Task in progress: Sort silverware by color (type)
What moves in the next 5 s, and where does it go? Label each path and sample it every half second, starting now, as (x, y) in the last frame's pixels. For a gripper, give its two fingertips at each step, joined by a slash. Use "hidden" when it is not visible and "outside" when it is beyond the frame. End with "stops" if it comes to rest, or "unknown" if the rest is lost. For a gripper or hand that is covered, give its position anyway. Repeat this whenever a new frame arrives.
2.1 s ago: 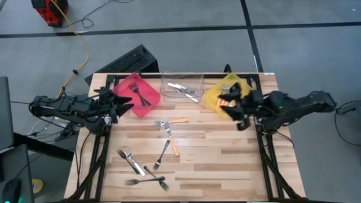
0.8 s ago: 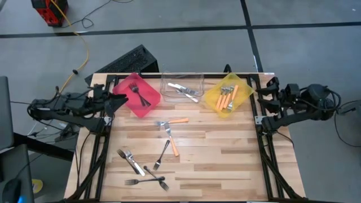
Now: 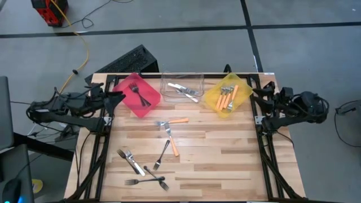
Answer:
robot's left gripper: (123, 92)/(126, 95) (129, 99)/(131, 100) (131, 98)/(133, 100) (131, 98)/(133, 100) (131, 99)/(133, 101) (131, 100)/(134, 103) (132, 102)/(134, 105) (133, 104)/(135, 107) stops
robot's right gripper: (253, 97)/(252, 90) (250, 99)/(249, 92) (242, 105)/(241, 98) (239, 106)/(239, 100) (236, 107)/(235, 102) (236, 108)/(235, 102) (231, 109)/(230, 103) (203, 124)/(204, 117) (175, 131)/(177, 120) (173, 137)/(176, 127) (173, 140)/(179, 132)

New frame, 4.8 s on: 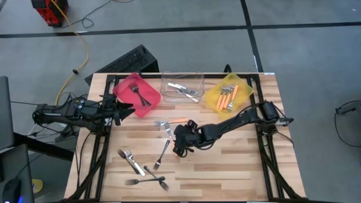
orange-handled fork: (172, 140) (172, 140) (172, 140) (172, 140) (172, 140) (172, 140) (172, 140) (172, 140) (173, 139) (174, 138) (177, 133)
robot's right gripper: (173, 140)/(179, 131) (172, 144)/(178, 136) (170, 142)/(177, 134) (170, 143)/(176, 135) (168, 146)/(174, 138) (171, 145)/(177, 138) (169, 149)/(176, 141) (173, 149)/(179, 143) (180, 147)/(182, 145) (181, 145)/(183, 143) (178, 136)/(180, 134)

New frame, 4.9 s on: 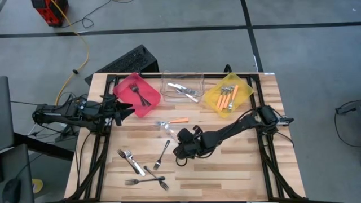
orange-handled fork: (174, 137) (186, 116) (209, 99) (220, 92) (225, 91) (225, 92) stops
robot's left gripper: (133, 106)/(135, 110) (132, 104)/(135, 108) (131, 103)/(134, 106) (131, 102)/(134, 106) (131, 102)/(134, 105) (131, 101)/(134, 105) (131, 101)/(134, 104) (131, 101)/(134, 104) (131, 101)/(134, 104) (131, 101)/(134, 104) (135, 122)/(134, 127)
robot's right gripper: (179, 139)/(181, 137) (188, 119)/(190, 117) (211, 102)/(214, 101) (221, 99)/(224, 98) (226, 97)/(228, 97) (228, 97)/(230, 97) (227, 97)/(229, 98) (226, 96)/(228, 96) (225, 97)/(228, 98) (223, 96)/(229, 97) (219, 83)/(225, 82)

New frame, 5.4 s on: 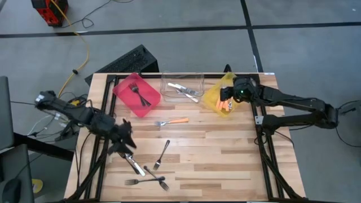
black fork: (129, 162) (129, 162) (129, 162) (129, 162) (129, 162) (128, 162) (127, 164) (129, 166) (134, 160) (139, 142) (145, 133)
robot's left gripper: (135, 149)/(132, 154) (131, 166)/(127, 174) (132, 161)/(130, 169) (132, 164)/(129, 172) (131, 161)/(128, 169) (130, 162)/(129, 165) (130, 164)/(130, 164) (132, 170)/(132, 170) (138, 162)/(138, 162) (143, 141)/(143, 141) (149, 131)/(149, 131)
robot's right gripper: (221, 89)/(227, 88) (220, 91)/(226, 89) (220, 90)/(226, 89) (220, 91)/(226, 90) (220, 91)/(226, 90) (218, 93)/(224, 92) (214, 94)/(219, 93) (210, 96)/(214, 94) (206, 100)/(209, 96) (201, 103)/(204, 97) (187, 106)/(191, 99)

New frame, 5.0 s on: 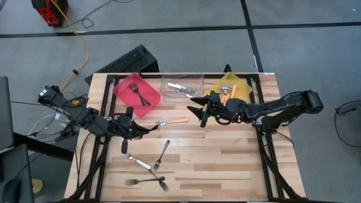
black fork: (145, 133) (148, 131) (150, 129) (153, 132) (157, 134) (160, 132) (162, 130) (163, 129) (163, 128) (164, 118) (164, 105)
robot's left gripper: (149, 131)/(149, 131) (152, 127)/(152, 127) (153, 128)/(153, 128) (156, 131)/(156, 131) (159, 132)/(159, 132) (162, 132)/(162, 132) (164, 126)/(164, 127) (167, 121)/(163, 128) (156, 108)/(155, 115) (142, 95)/(142, 103) (132, 85)/(134, 92)
robot's right gripper: (187, 106)/(191, 99) (173, 108)/(177, 98) (163, 117)/(166, 106) (163, 130)/(163, 117) (164, 133)/(163, 120) (164, 131)/(163, 126) (164, 129)/(164, 129) (164, 129)/(164, 129) (165, 129)/(165, 129) (165, 115)/(165, 115) (166, 103)/(166, 103)

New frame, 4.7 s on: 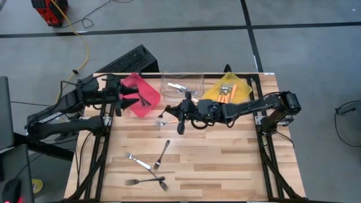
black fork: (164, 111) (159, 106) (148, 107) (143, 104) stops
robot's left gripper: (138, 91)/(139, 99) (130, 82)/(133, 89) (128, 78)/(131, 85) (122, 72)/(127, 77) (120, 70)/(125, 74) (120, 70)/(125, 75) (120, 70)/(125, 75) (120, 70)/(125, 75) (123, 72)/(127, 78) (123, 73)/(128, 79) (127, 78)/(130, 86)
robot's right gripper: (165, 109)/(165, 109) (162, 104)/(162, 104) (144, 104)/(144, 104) (138, 102)/(138, 102) (137, 102)/(137, 102) (138, 102)/(138, 101) (139, 103)/(140, 97) (138, 97)/(140, 90) (138, 98)/(139, 90) (143, 89)/(145, 80) (154, 94)/(155, 84)

